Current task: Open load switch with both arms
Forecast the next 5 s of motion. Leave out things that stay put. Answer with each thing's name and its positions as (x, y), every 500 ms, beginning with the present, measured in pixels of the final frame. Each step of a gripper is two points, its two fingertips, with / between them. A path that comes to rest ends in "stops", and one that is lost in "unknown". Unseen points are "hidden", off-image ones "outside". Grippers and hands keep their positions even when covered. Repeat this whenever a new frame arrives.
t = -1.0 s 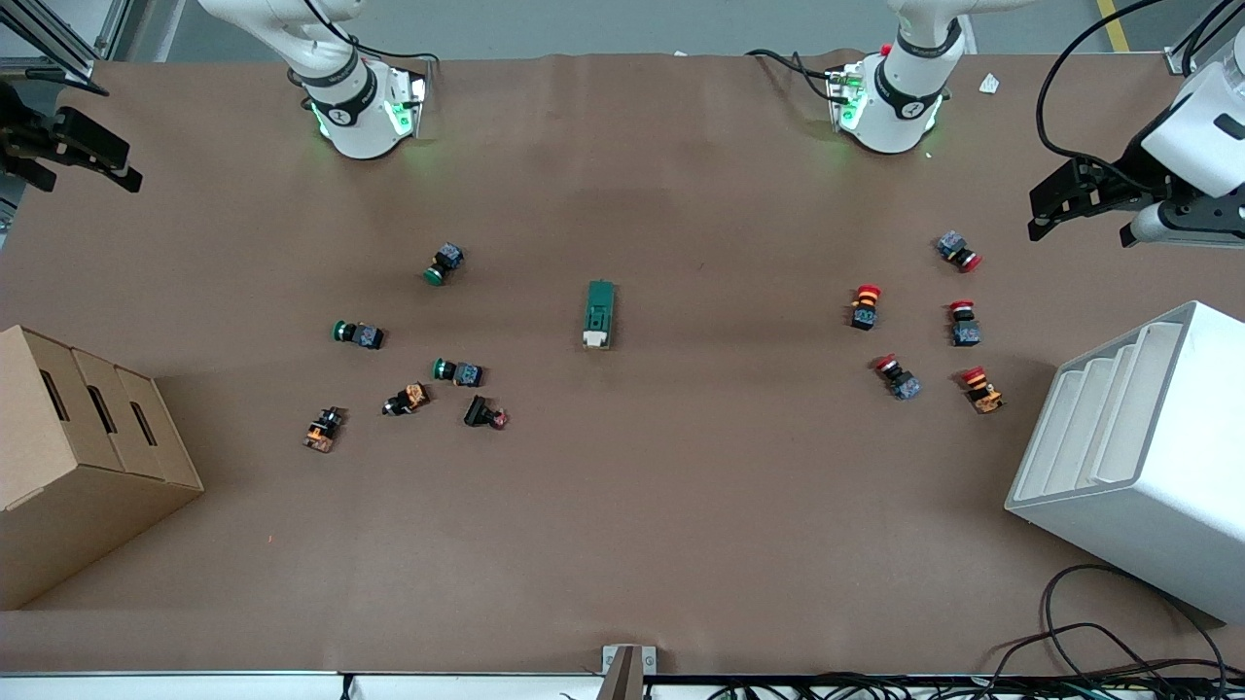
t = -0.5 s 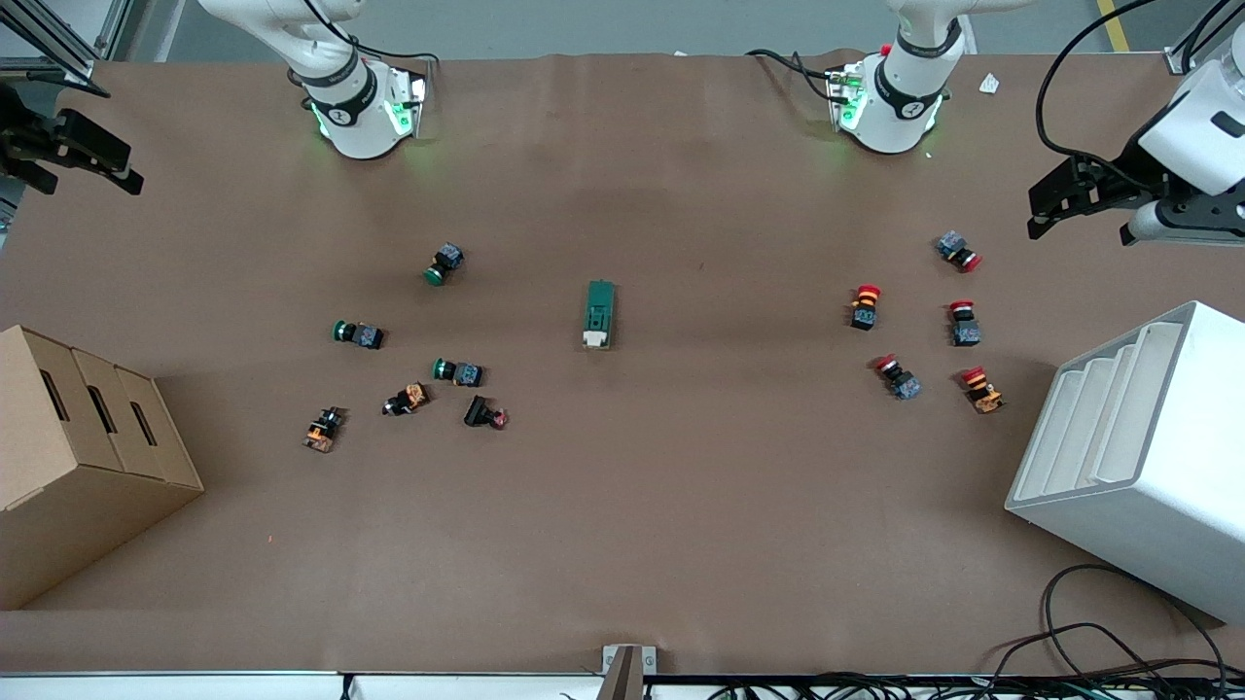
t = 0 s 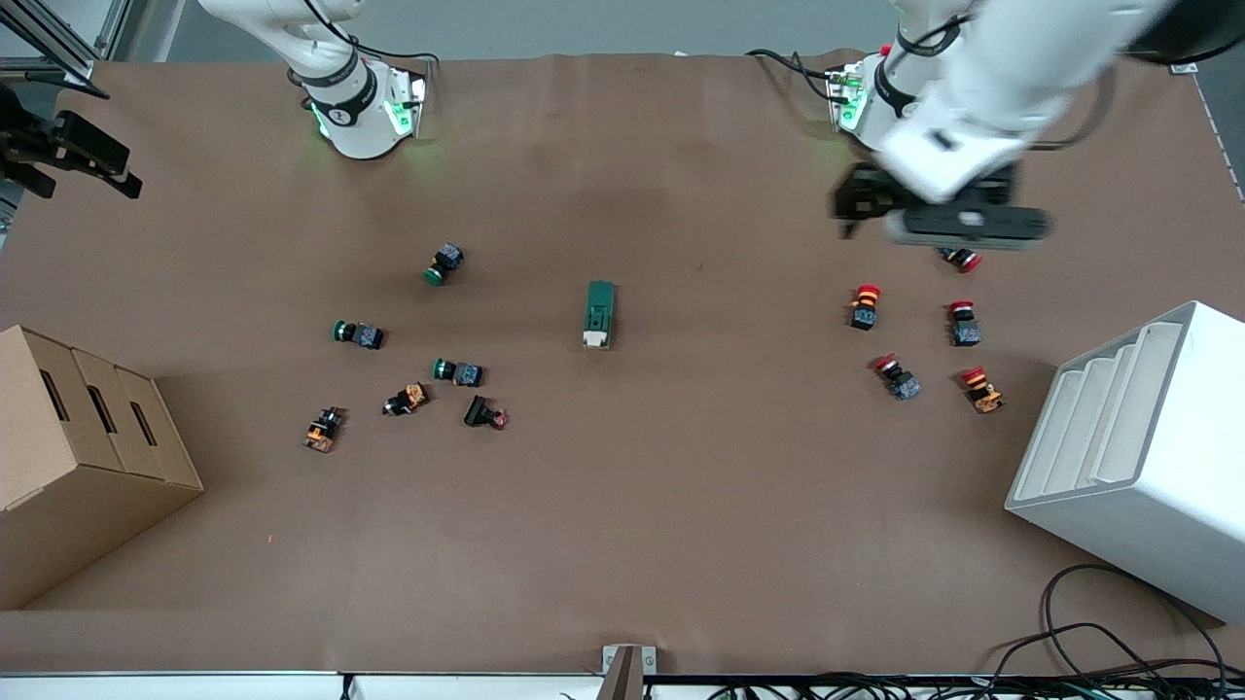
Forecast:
robot's left gripper: (850, 233)/(929, 238) (684, 267)/(754, 266) (613, 266)/(675, 260) (584, 273)/(638, 260) (575, 285)/(624, 276) (580, 295)/(627, 292) stops
robot's right gripper: (56, 191)/(137, 191) (45, 192)/(129, 192) (69, 223)/(149, 223) (127, 302)/(197, 304) (279, 313)/(336, 342) (460, 315)/(494, 362) (550, 325)/(568, 374) (577, 307)/(592, 354) (571, 280)/(588, 327) (573, 261)/(591, 308) (576, 247)/(594, 293)

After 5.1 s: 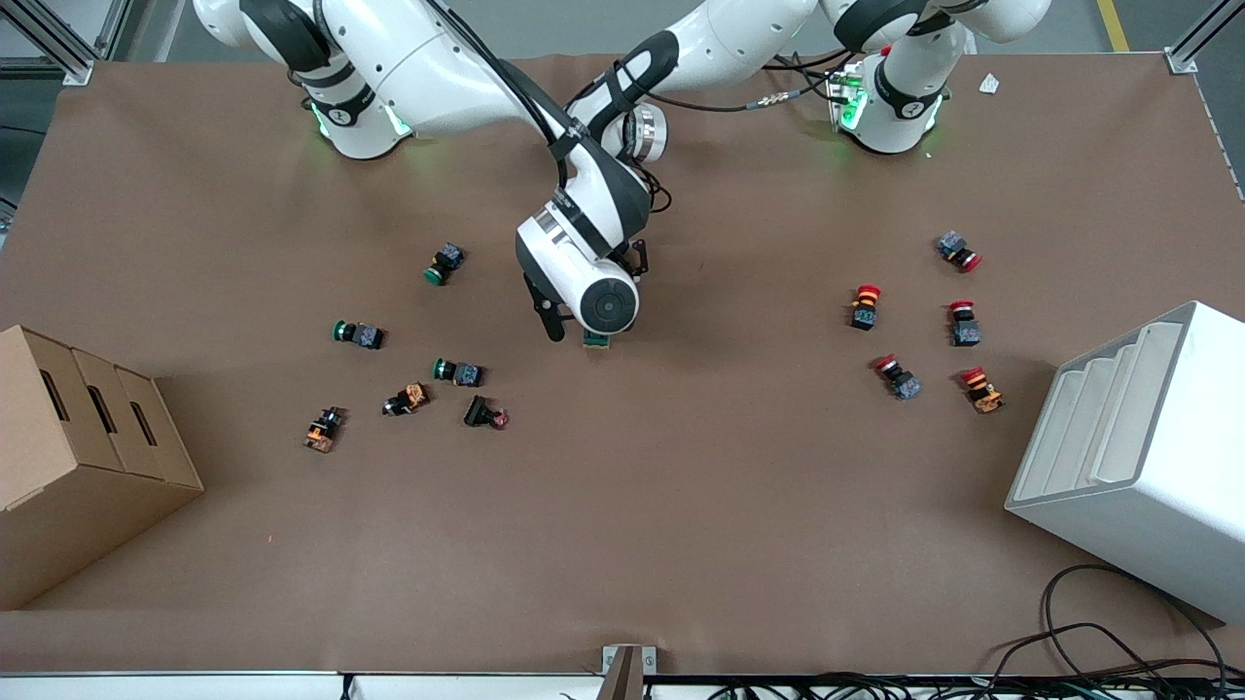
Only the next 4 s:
robot's left gripper: (582, 298)/(629, 298) (582, 298)/(629, 298) (583, 299)/(629, 297) (563, 297)/(614, 284) (593, 308)/(655, 290) (768, 330)/(840, 309) (921, 303)/(1002, 293) (1029, 247)/(1117, 251) (1015, 216)/(1100, 222)
robot's right gripper: (575, 244)/(593, 290) (556, 263)/(582, 306) (429, 337)/(478, 367) (275, 357)/(337, 367) (136, 339)/(203, 341) (113, 337)/(186, 335) (108, 330)/(184, 327) (118, 297)/(192, 292) (103, 257)/(181, 252)

